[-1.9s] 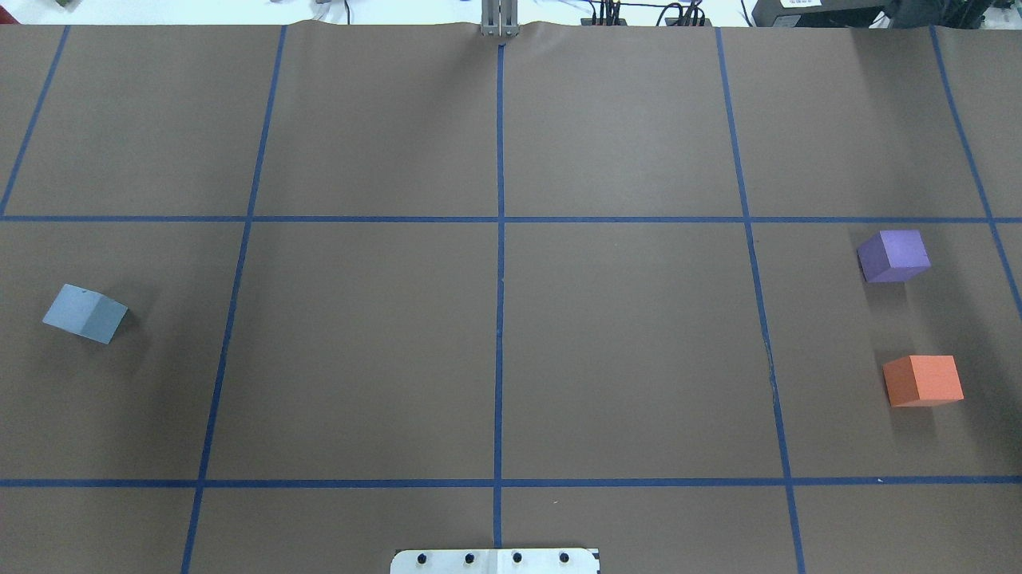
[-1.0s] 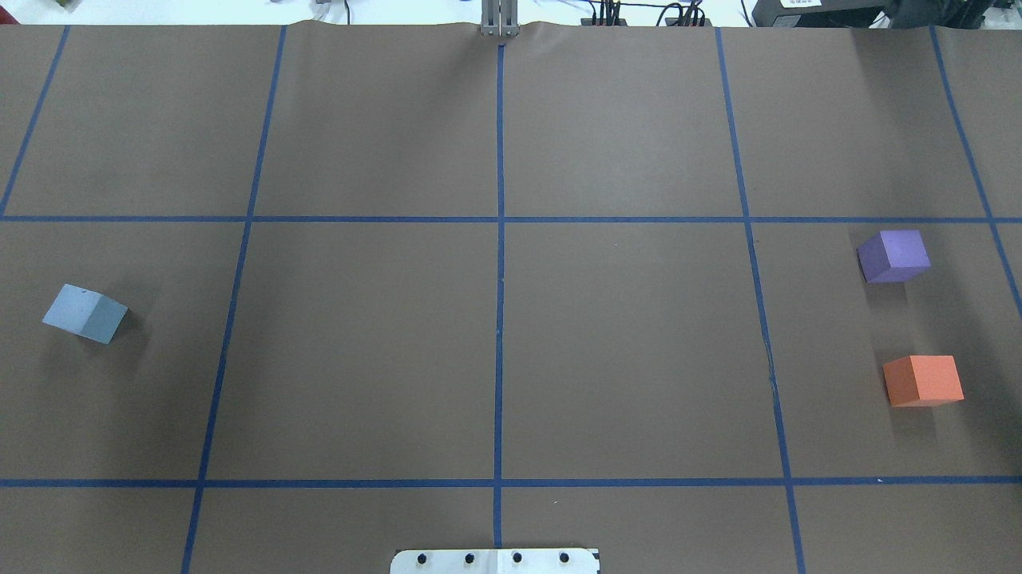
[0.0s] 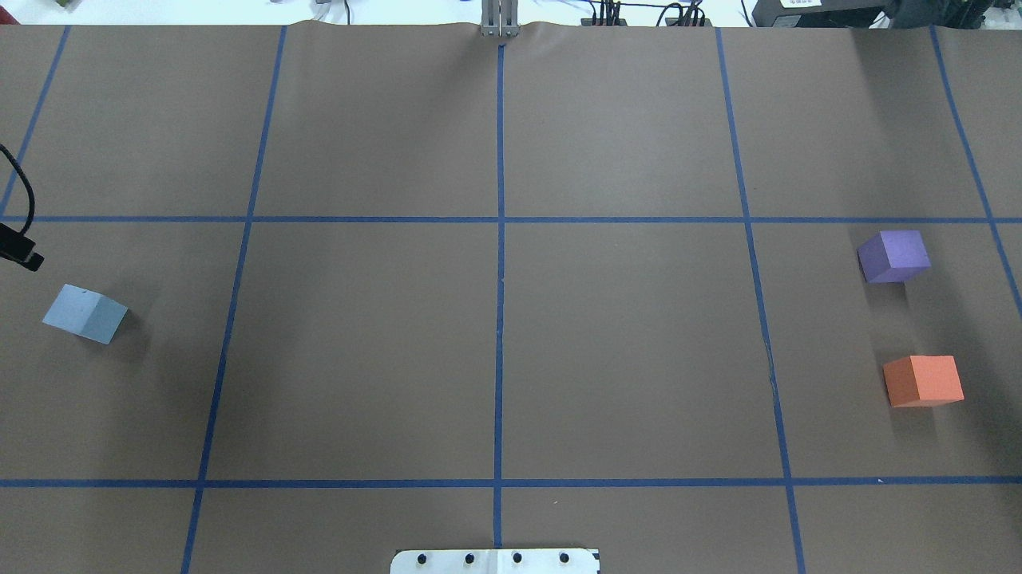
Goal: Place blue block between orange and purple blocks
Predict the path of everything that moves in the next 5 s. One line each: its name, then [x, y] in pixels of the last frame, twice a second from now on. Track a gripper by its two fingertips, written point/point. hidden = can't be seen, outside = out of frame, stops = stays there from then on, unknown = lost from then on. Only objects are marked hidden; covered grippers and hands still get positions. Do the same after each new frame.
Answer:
light blue block: [86, 314] [86, 314] [86, 314] [86, 314] [262, 309] [441, 304] [557, 309] [588, 319] stops
robot's left gripper: outside/[33, 263] [50, 289]/[104, 307] [54, 308]/[109, 325] [62, 312]/[109, 327] [155, 292]/[190, 299] [407, 305]/[445, 305] [553, 314]/[591, 312] [565, 326]/[605, 325] [551, 293]/[613, 289] [392, 245]/[454, 237] [327, 239]/[388, 230]
robot's right gripper: outside outside outside outside outside outside outside [1017, 213]/outside [899, 237]/[952, 235] [688, 276]/[743, 279] [585, 313]/[644, 317]

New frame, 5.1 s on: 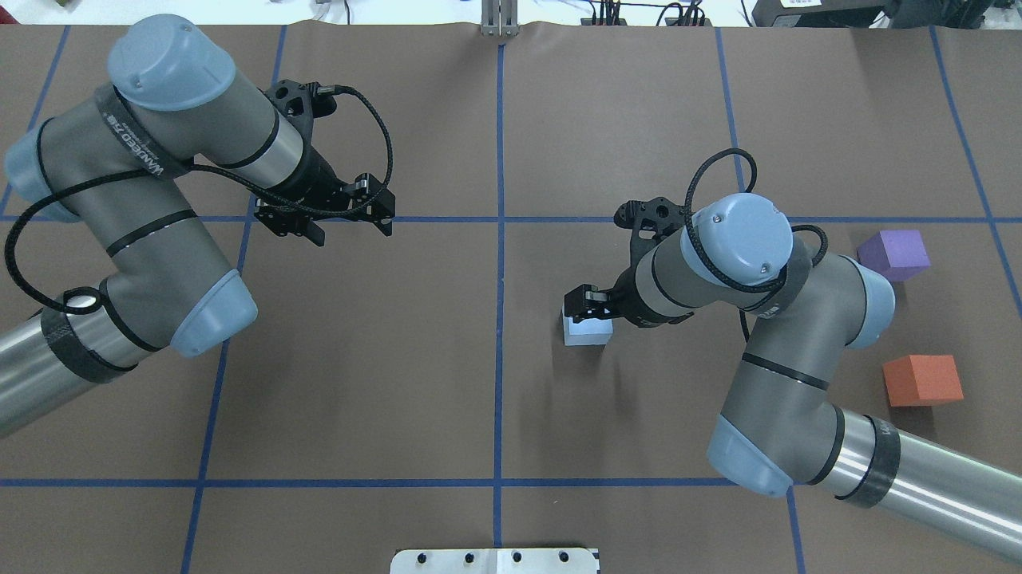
light blue block: [588, 319] [588, 319] [616, 306] [648, 291] [764, 282] [905, 292] [927, 304] [916, 300] [904, 300] stops
robot's right gripper: [581, 316]/[640, 319] [570, 324]/[628, 325] [561, 319]/[616, 317] [583, 315]/[620, 313] [734, 279]/[774, 279] [880, 290]/[922, 289] [903, 303]/[944, 302] [893, 297]/[933, 297] [882, 299]/[921, 299] stops

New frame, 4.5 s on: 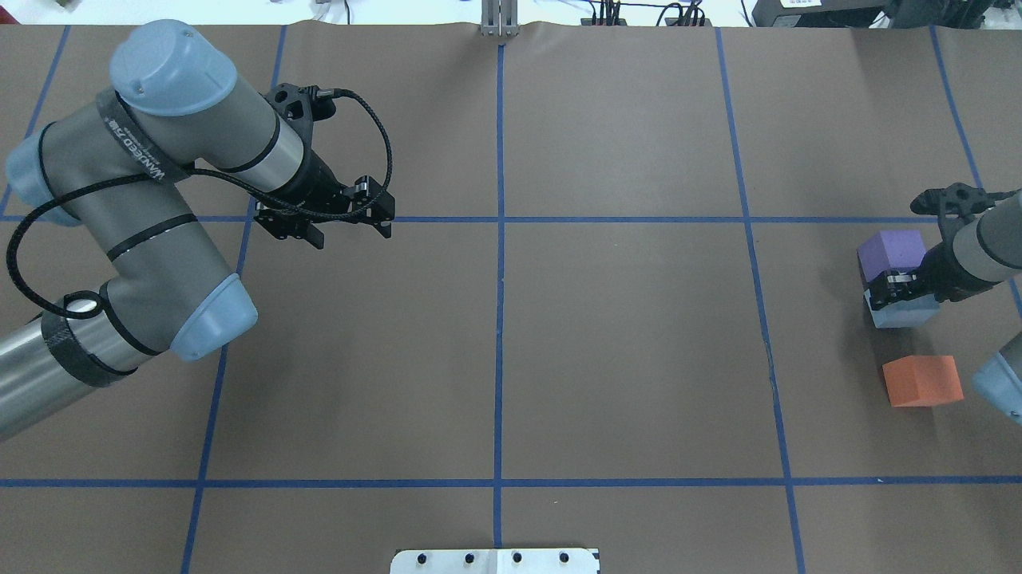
robot's left gripper: [325, 241]/[386, 232] [325, 241]/[387, 232] [326, 241]/[387, 232] [326, 242]/[388, 233] [313, 231]/[375, 221] [151, 208]/[218, 209] outside outside outside outside outside
robot's right gripper: [878, 302]/[916, 301] [877, 301]/[915, 301] [877, 302]/[916, 303] [870, 305]/[921, 304] [884, 309]/[942, 307] [979, 266]/outside outside outside outside outside outside

